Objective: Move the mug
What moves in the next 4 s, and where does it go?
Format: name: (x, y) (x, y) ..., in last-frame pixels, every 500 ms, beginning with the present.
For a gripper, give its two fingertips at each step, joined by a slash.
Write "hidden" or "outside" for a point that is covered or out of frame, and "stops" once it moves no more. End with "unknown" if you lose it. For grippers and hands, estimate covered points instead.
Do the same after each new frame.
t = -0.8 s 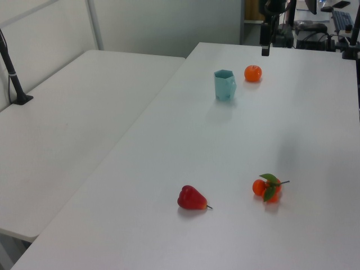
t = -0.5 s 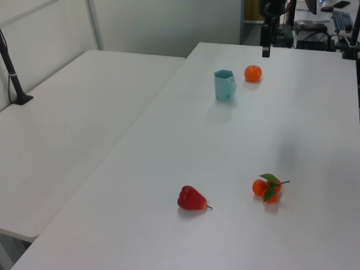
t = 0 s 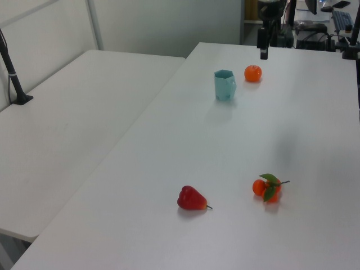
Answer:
light blue hexagonal mug: (225, 85) (225, 85) (225, 85) (225, 85) (223, 87) (229, 93) (243, 109) (254, 121) (255, 121)
gripper: (273, 47)/(264, 59) (258, 59)/(242, 68) (243, 83)/(225, 89) (235, 90)/(226, 93) (233, 91)/(229, 92) (237, 98)/(233, 100) (263, 115)/(260, 119) (269, 121)/(263, 128) (273, 108)/(262, 125)

